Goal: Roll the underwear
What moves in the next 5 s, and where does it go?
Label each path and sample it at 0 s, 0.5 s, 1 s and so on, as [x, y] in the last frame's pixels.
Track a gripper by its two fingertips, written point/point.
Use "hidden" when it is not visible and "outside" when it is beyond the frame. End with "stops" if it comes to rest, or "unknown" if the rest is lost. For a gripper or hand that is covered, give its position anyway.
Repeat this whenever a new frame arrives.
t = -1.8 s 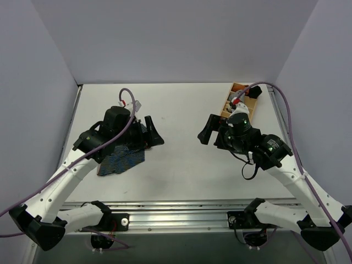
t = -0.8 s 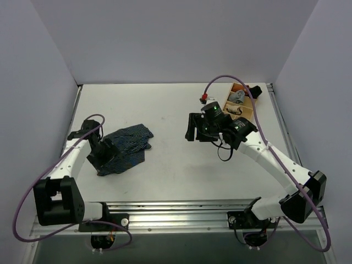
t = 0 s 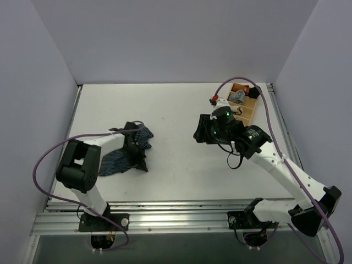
dark striped underwear: [124, 150] [124, 150] [128, 150] [146, 157] [152, 156] [163, 154] [184, 150] [206, 145] [197, 131] [175, 119] [180, 143]
robot's left gripper: [147, 170]/[147, 170] [125, 157]/[133, 153] [126, 166]/[128, 165] [159, 161]/[167, 158] [149, 176]/[159, 172] [154, 185]/[163, 183] [158, 186]/[158, 186] [182, 162]/[182, 162] [163, 133]/[163, 133] [160, 122]/[160, 122] [166, 185]/[168, 185]
robot's right gripper: [195, 135]/[204, 136] [194, 139]/[203, 139] [196, 138]/[206, 138] [195, 142]/[204, 142] [185, 150]/[191, 151] [177, 154]/[182, 156] [177, 152]/[179, 152] [212, 121]/[214, 122] [200, 102]/[202, 102] [195, 97]/[197, 98] [210, 159]/[212, 159]

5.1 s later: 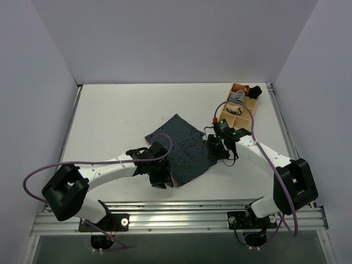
dark striped underwear: [181, 150] [181, 150] [181, 150] [181, 150] [181, 150] [181, 150] [181, 150] [181, 150] [180, 153] [179, 156] [178, 159]
robot's left gripper: [166, 186]/[173, 185] [162, 168]/[170, 165] [163, 174]/[171, 171] [144, 144]/[152, 140] [141, 140]/[147, 137] [145, 138]/[145, 138] [145, 138]/[145, 138] [145, 138]/[145, 138] [145, 138]/[145, 138] [145, 138]/[145, 138] [135, 140]/[142, 136]
robot's right gripper: [209, 158]/[216, 158] [214, 157]/[221, 158] [214, 162]/[221, 163] [193, 154]/[200, 154] [168, 179]/[175, 177] [172, 184]/[177, 182] [172, 179]/[177, 177] [176, 183]/[180, 182] [175, 186]/[177, 185] [171, 194]/[172, 193] [181, 170]/[187, 170]

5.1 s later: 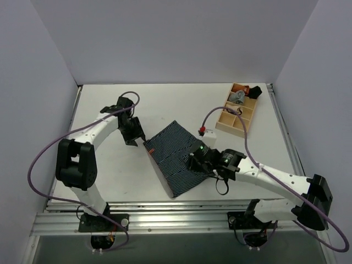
dark striped underwear: [178, 159] [178, 159] [178, 159] [178, 159] [178, 159] [177, 160] [177, 160] [181, 162] [186, 170] [187, 162] [184, 158]
robot's left gripper: [138, 144]/[146, 140] [162, 186]/[173, 183] [169, 199]/[181, 194] [172, 196]/[175, 195] [170, 195]/[170, 195] [171, 197]/[171, 197] [171, 197]/[171, 197] [173, 196]/[173, 196] [180, 204]/[180, 204] [171, 181]/[171, 181] [163, 168]/[163, 168]
robot's right gripper: [186, 164]/[193, 165] [209, 170]/[216, 172] [209, 174]/[216, 176] [211, 175]/[215, 177] [219, 177]/[221, 178] [215, 174]/[222, 177] [211, 172]/[216, 175] [217, 175]/[219, 176] [224, 172]/[226, 173] [212, 149]/[214, 149] [198, 133]/[200, 134]

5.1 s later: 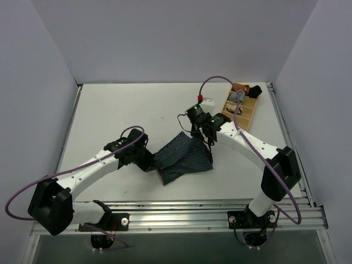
dark striped underwear: [183, 158] [178, 158] [179, 158] [179, 158] [179, 159] [180, 167] [185, 170] stops
robot's left gripper: [162, 167]/[162, 167] [149, 169]/[154, 163] [147, 151]/[154, 146] [150, 161]/[158, 158] [150, 155]/[157, 153] [162, 177]/[162, 177] [157, 160]/[164, 156] [169, 154]/[175, 152] [170, 161]/[176, 160] [170, 158]/[176, 157] [173, 158]/[180, 156]
robot's right gripper: [197, 133]/[199, 133] [182, 132]/[185, 132] [185, 128]/[192, 128] [189, 146]/[196, 146] [195, 150]/[202, 150] [195, 159]/[201, 160] [192, 141]/[197, 141] [198, 174]/[204, 175] [198, 177]/[203, 178] stops

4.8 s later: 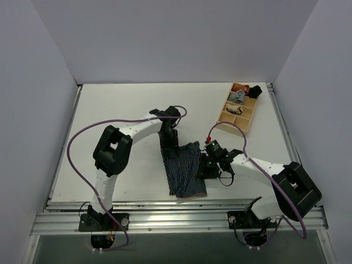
dark striped underwear: [185, 170] [185, 170] [184, 168] [181, 166] [181, 165] [183, 162] stops
robot's left gripper: [171, 157]/[177, 155] [177, 159]/[177, 159] [175, 151]/[175, 151] [171, 148]/[171, 148] [159, 146]/[164, 145] [158, 153]/[162, 151] [158, 147]/[163, 145] [160, 144]/[165, 143] [163, 146]/[163, 146] [159, 147]/[164, 146] [162, 148]/[162, 148]
robot's right gripper: [197, 177]/[202, 178] [196, 177]/[201, 177] [196, 177]/[202, 177] [195, 176]/[201, 177] [191, 173]/[197, 174] [200, 165]/[205, 167] [189, 149]/[195, 150] [194, 161]/[200, 161] [196, 164]/[202, 165] stops

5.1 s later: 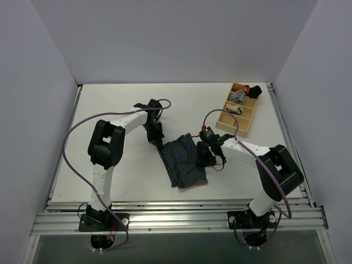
robot's left gripper: [162, 148]/[162, 148] [161, 148]/[161, 148] [153, 146]/[161, 143] [147, 155]/[153, 152] [148, 173]/[154, 170] [162, 180]/[167, 177] [167, 184]/[168, 183] [163, 186]/[169, 182] [144, 163]/[151, 157] [150, 154]/[157, 150] [152, 154]/[159, 150]
robot's right gripper: [197, 165]/[203, 166] [187, 169]/[193, 169] [171, 180]/[179, 179] [166, 182]/[174, 181] [168, 179]/[175, 178] [174, 182]/[176, 182] [173, 178]/[175, 178] [169, 178]/[173, 178] [164, 182]/[171, 181] [163, 185]/[169, 183] [165, 184]/[167, 184]

